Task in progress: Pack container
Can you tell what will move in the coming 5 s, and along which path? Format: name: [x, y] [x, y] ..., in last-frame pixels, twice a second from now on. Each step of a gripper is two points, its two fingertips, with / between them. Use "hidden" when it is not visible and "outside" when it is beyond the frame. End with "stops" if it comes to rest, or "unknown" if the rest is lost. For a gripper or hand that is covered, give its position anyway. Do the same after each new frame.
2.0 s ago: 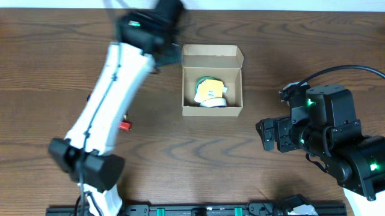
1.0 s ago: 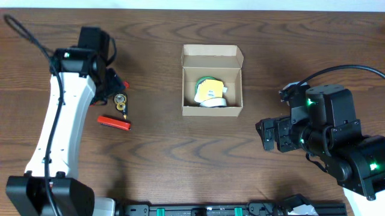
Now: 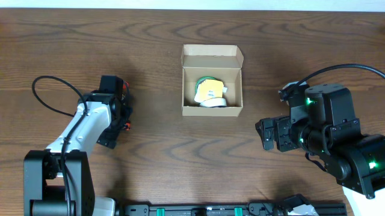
red stapler: [114, 123] [114, 124] [114, 124] [113, 125] [112, 102] [150, 97] [188, 92] stops
robot's left gripper: [109, 142]/[121, 118] [112, 139]/[121, 121] [116, 131]/[119, 125] [117, 131]/[118, 129] [113, 103]/[115, 100] [187, 82]/[190, 83] [192, 85]/[196, 86] [182, 80]/[200, 84] [150, 50]/[172, 50] [93, 71]/[110, 64] [99, 91]/[117, 79]

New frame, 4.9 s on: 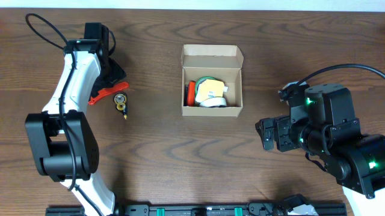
correction tape dispenser: [121, 104] [121, 104] [121, 105] [122, 106] [137, 100] [178, 85] [212, 82] [228, 92] [229, 93] stops
robot's left gripper: [97, 91]/[116, 79] [110, 99]/[126, 92] [112, 103]/[127, 98] [115, 102]/[126, 98] [115, 91]/[126, 87] [180, 78]/[192, 78] [211, 70]/[222, 71] [224, 76]/[235, 76] [224, 76]/[242, 75] [150, 60]/[172, 54] [90, 51]/[120, 60]

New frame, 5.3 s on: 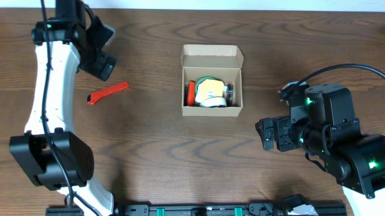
red utility knife: [108, 92] [108, 92] [108, 92] [108, 92] [107, 92] [109, 93] [111, 95] [118, 85] [130, 62] hidden hidden
robot's left gripper: [82, 57]/[108, 72] [87, 75]/[108, 89] [97, 78]/[116, 93] [99, 81]/[119, 93] [103, 74]/[124, 88] [112, 80]/[122, 87] [117, 84]/[119, 85] [116, 87]/[117, 88] [153, 43]/[154, 45] [224, 72]/[224, 75] [225, 70]/[225, 72]

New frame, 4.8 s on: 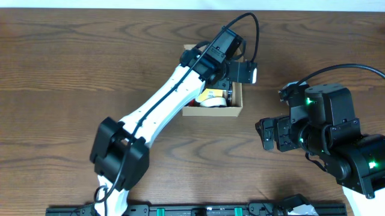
cardboard box with hinged lid: [212, 80] [212, 80] [212, 80] [212, 80] [212, 80] [212, 80] [212, 80] [211, 78] [210, 75] [209, 70] [209, 68]
robot's left gripper: [228, 70]/[227, 72] [224, 57]/[225, 81] [205, 55]/[216, 76] [167, 51]/[167, 51] [156, 51]/[157, 51] [157, 52]/[158, 52] [168, 59]/[168, 58] [174, 53]/[174, 53] [175, 54]/[175, 54] [179, 46]/[179, 45] [180, 23]/[181, 23]
robot's right gripper: [257, 126]/[292, 118] [257, 126]/[292, 118] [257, 126]/[292, 118] [257, 126]/[292, 118] [259, 107]/[278, 103] [253, 76]/[253, 76] [249, 65]/[249, 65] [233, 61]/[233, 61] [232, 57]/[232, 57] [230, 51]/[230, 51] [233, 37]/[233, 37]

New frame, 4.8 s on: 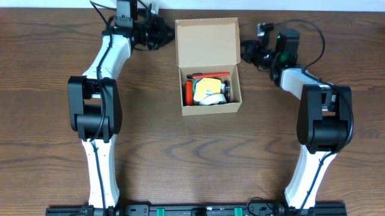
cardboard box with hinged lid: [209, 67] [209, 69] [210, 77] [210, 85] [211, 90] stops
robot's left gripper: [179, 34]/[179, 34] [182, 27]/[182, 27] [176, 44]/[176, 43] [174, 63]/[174, 63] [186, 92]/[186, 92] [184, 101]/[185, 101] [174, 99]/[175, 99] [152, 128]/[152, 128] [141, 142]/[164, 145] [139, 145]/[166, 144] [129, 143]/[157, 140]
robot's right gripper: [232, 45]/[232, 45] [232, 41]/[232, 41] [240, 51]/[240, 51] [241, 72]/[241, 72] [232, 96]/[232, 96] [231, 100]/[231, 100] [252, 97]/[252, 97] [273, 131]/[273, 131] [262, 146]/[284, 147] [253, 148]/[278, 151] [253, 148]/[278, 151]

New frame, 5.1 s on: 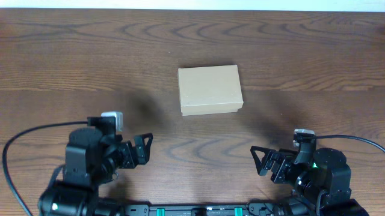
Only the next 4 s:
robot's left gripper: [123, 136]/[151, 136] [126, 136]/[153, 143] stops
robot's right gripper: [253, 148]/[278, 151] [253, 149]/[278, 151] [253, 149]/[278, 152] [253, 149]/[278, 152] [253, 149]/[278, 152] [251, 145]/[279, 141] [242, 147]/[268, 141] stops

